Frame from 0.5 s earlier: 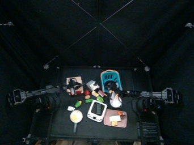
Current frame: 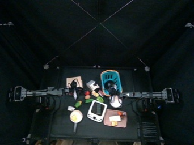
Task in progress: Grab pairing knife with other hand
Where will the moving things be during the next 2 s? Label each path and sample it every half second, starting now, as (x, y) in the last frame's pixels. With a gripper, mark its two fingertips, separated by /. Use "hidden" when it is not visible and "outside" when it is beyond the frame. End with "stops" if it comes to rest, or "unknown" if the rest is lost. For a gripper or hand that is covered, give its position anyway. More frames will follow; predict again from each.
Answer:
robot's left gripper: (86, 89)/(87, 93) (89, 94)/(90, 97) (92, 96)/(93, 99) stops
robot's right gripper: (103, 97)/(104, 90) (100, 100)/(100, 93) (96, 102)/(96, 95) (95, 103)/(94, 96) (95, 101)/(94, 98)

